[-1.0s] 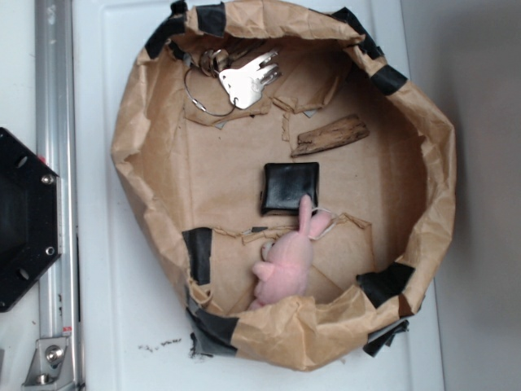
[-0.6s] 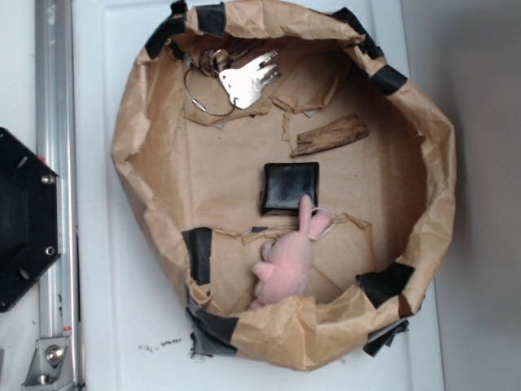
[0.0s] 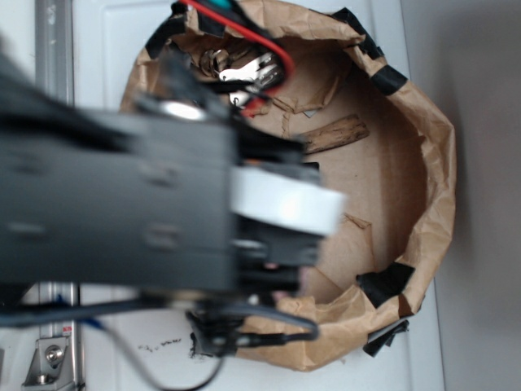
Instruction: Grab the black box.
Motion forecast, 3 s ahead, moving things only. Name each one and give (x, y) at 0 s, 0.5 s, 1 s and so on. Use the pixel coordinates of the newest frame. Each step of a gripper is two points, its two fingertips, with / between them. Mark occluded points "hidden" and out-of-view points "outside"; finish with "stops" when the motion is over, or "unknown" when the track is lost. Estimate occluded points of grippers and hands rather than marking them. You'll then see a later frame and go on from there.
pink plush bunny: (288, 261) (288, 261) (288, 261) (288, 261) (297, 263) (311, 267) (305, 264)
robot's right gripper: (256, 152)/(255, 241) (255, 132)/(248, 212) (253, 98)/(260, 172) (258, 108)/(260, 180) (294, 148)/(289, 212) (303, 138)/(299, 198) (279, 114)/(279, 188)

